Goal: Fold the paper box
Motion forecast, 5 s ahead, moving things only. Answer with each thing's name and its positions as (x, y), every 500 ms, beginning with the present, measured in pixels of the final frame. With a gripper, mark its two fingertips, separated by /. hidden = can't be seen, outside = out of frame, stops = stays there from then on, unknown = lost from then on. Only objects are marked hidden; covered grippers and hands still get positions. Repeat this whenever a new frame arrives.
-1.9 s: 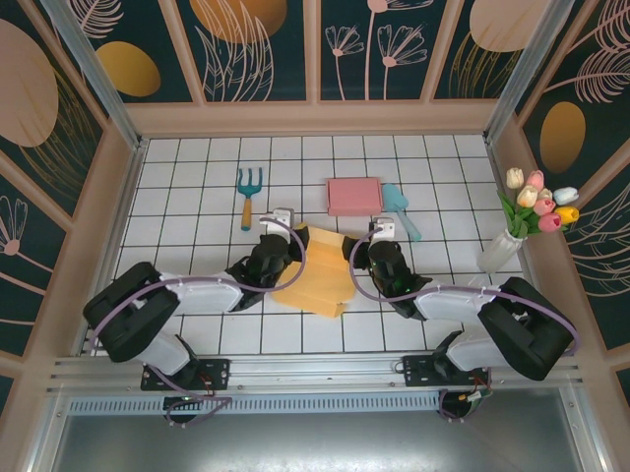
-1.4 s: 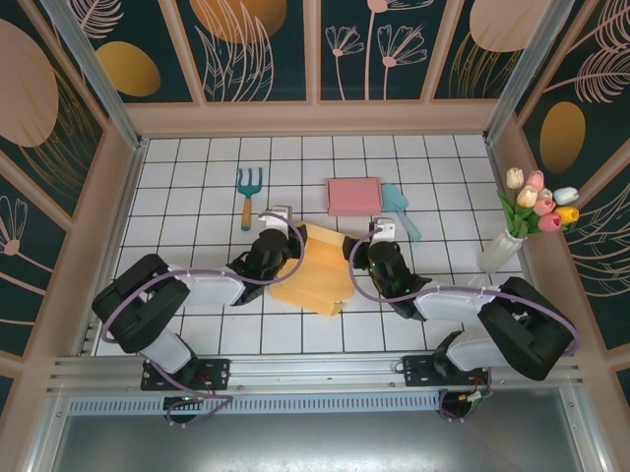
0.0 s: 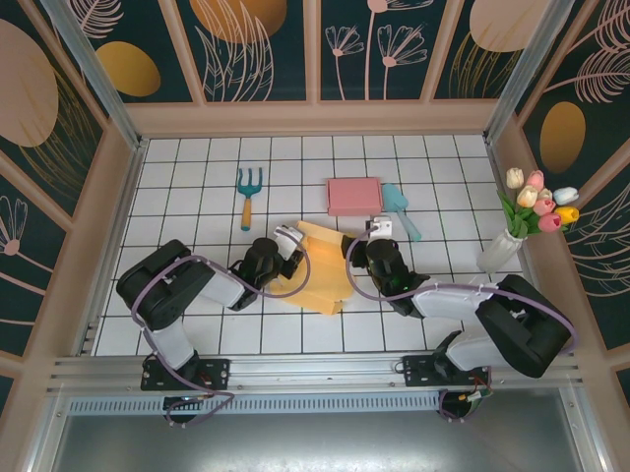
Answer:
orange paper box: (315, 268) (311, 263) (310, 261) (310, 260) (309, 259) (309, 258) (311, 253) (314, 247) (315, 241) (311, 232) (306, 230)
robot's left gripper: (294, 241)/(302, 246) (296, 232)/(302, 235) (297, 228)/(298, 228) (291, 227)/(301, 230) (260, 249)/(275, 250) (247, 275)/(259, 272) (257, 281)/(267, 277) (277, 273)/(283, 271) (287, 247)/(288, 247) (279, 219)/(280, 220) (295, 219)/(295, 220)
robot's right gripper: (349, 235)/(369, 234) (346, 233)/(366, 232) (345, 232)/(365, 231) (345, 232)/(365, 232) (347, 231)/(366, 231) (346, 230)/(366, 231) (348, 229)/(368, 230) (349, 229)/(369, 230) (358, 234)/(380, 235) (394, 227)/(417, 228) (375, 234)/(402, 223)

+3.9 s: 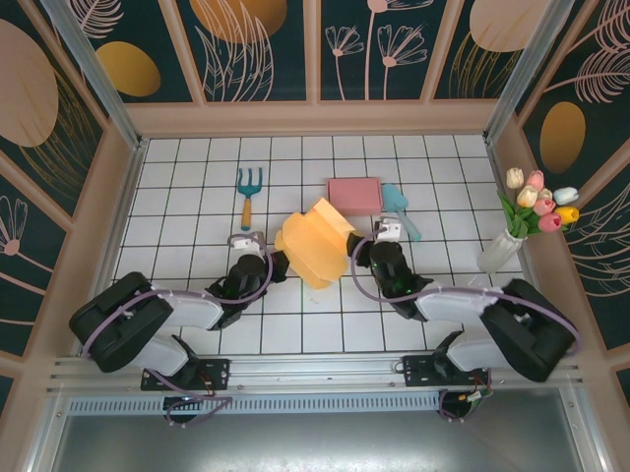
orange paper box: (316, 243) (312, 234) (307, 224) (299, 251) (307, 260) (309, 261) (311, 263) (313, 265) (319, 261) (324, 257) (324, 254)
robot's left gripper: (285, 254)/(286, 254) (280, 228)/(280, 228) (291, 210)/(291, 210) (296, 227)/(296, 227) (303, 237)/(304, 238) (306, 237)/(306, 237) (306, 236)/(306, 237) (306, 235)/(306, 236) (299, 224)/(304, 230) (236, 190)/(263, 186) (259, 203)/(286, 195)
robot's right gripper: (355, 232)/(377, 234) (389, 227)/(412, 228) (382, 232)/(408, 225) (363, 216)/(381, 194) (348, 227)/(354, 202) (338, 235)/(339, 211) (330, 245)/(328, 224) (320, 244)/(319, 237) (326, 237)/(326, 235) (340, 239)/(340, 237) (340, 235)/(340, 233)

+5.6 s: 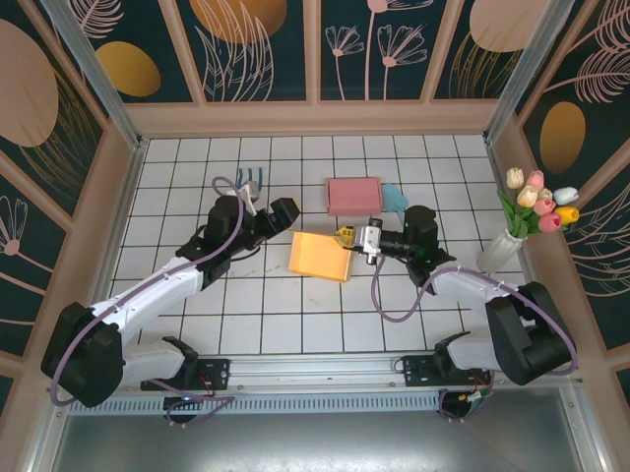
orange paper box: (319, 255) (315, 255) (311, 260) (307, 266) (302, 267) (300, 267) (302, 262) (304, 263) (303, 267) stops
robot's left gripper: (279, 218)/(297, 206) (280, 225)/(299, 211) (281, 238)/(300, 224) (280, 249)/(297, 234) (278, 249)/(295, 234) (268, 255)/(285, 241) (262, 263)/(280, 249) (257, 270)/(275, 256) (251, 276)/(270, 262) stops
robot's right gripper: (336, 236)/(336, 235) (333, 237)/(333, 235) (330, 246)/(331, 240) (332, 253)/(333, 245) (328, 256)/(328, 247) (330, 265)/(329, 250) (346, 259)/(345, 239) (323, 228)/(333, 215) (328, 244)/(343, 241) (320, 250)/(341, 252) (313, 262)/(334, 269)

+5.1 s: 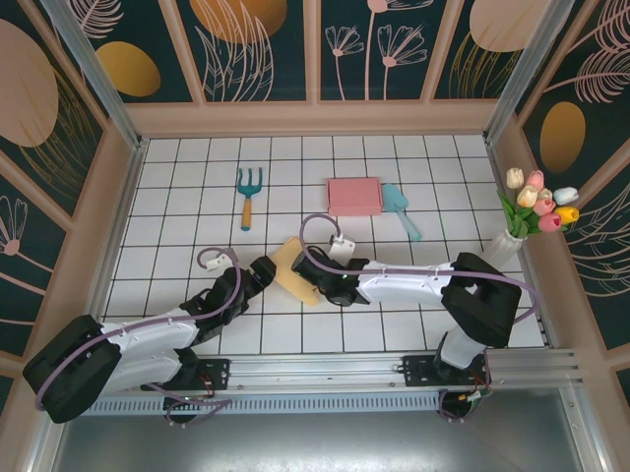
robot's left gripper: (251, 276)/(269, 262) (245, 276)/(265, 262) (231, 267)/(255, 256) (236, 276)/(262, 266) (238, 275)/(263, 265) (239, 273)/(264, 263) (244, 269)/(270, 254) (251, 274)/(279, 266) (258, 276)/(285, 267) (262, 277)/(286, 265) (263, 280)/(286, 268)
robot's right gripper: (313, 262)/(334, 270) (313, 260)/(334, 267) (308, 257)/(329, 256) (300, 260)/(322, 254) (306, 262)/(333, 259) (311, 270)/(336, 270) stops

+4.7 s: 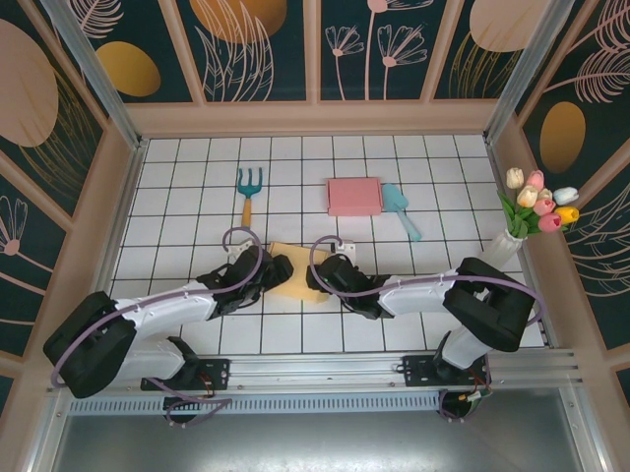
robot's right gripper: (314, 269)/(338, 270) (314, 269)/(338, 270) (315, 270)/(339, 270) (316, 270)/(340, 270) (322, 272)/(348, 272) (322, 289)/(340, 289) (318, 292)/(336, 292) (312, 289)/(330, 289) (311, 292)/(326, 292) stops

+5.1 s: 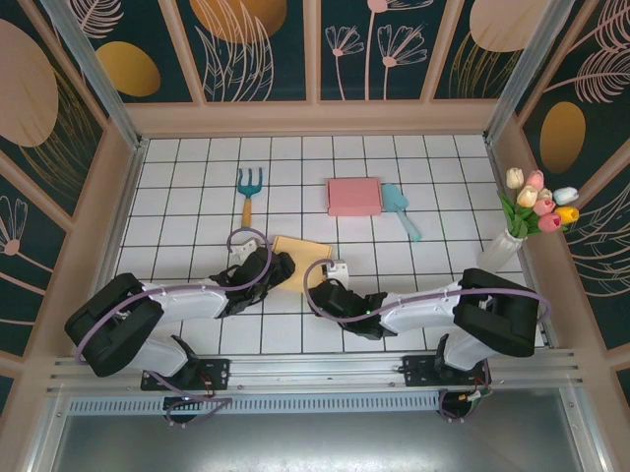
orange paper box: (300, 265) (300, 263) (301, 261) (302, 259) (302, 258) (304, 254) (305, 250) (303, 251) (304, 252) (309, 250) (310, 247)
robot's left gripper: (267, 274)/(287, 262) (266, 272)/(286, 260) (267, 271)/(287, 260) (269, 268)/(289, 258) (270, 268)/(289, 257) (275, 264)/(292, 254) (281, 267)/(298, 258) (267, 259)/(287, 253) (285, 221)/(304, 222) (301, 225)/(317, 226) (308, 227)/(324, 229)
robot's right gripper: (314, 291)/(323, 290) (315, 289)/(325, 287) (319, 285)/(328, 283) (323, 284)/(332, 281) (325, 282)/(335, 279) (327, 267)/(338, 264) (325, 260)/(337, 258) (350, 252)/(351, 252) (353, 262)/(353, 262) (343, 258)/(344, 258) (342, 250)/(343, 250)

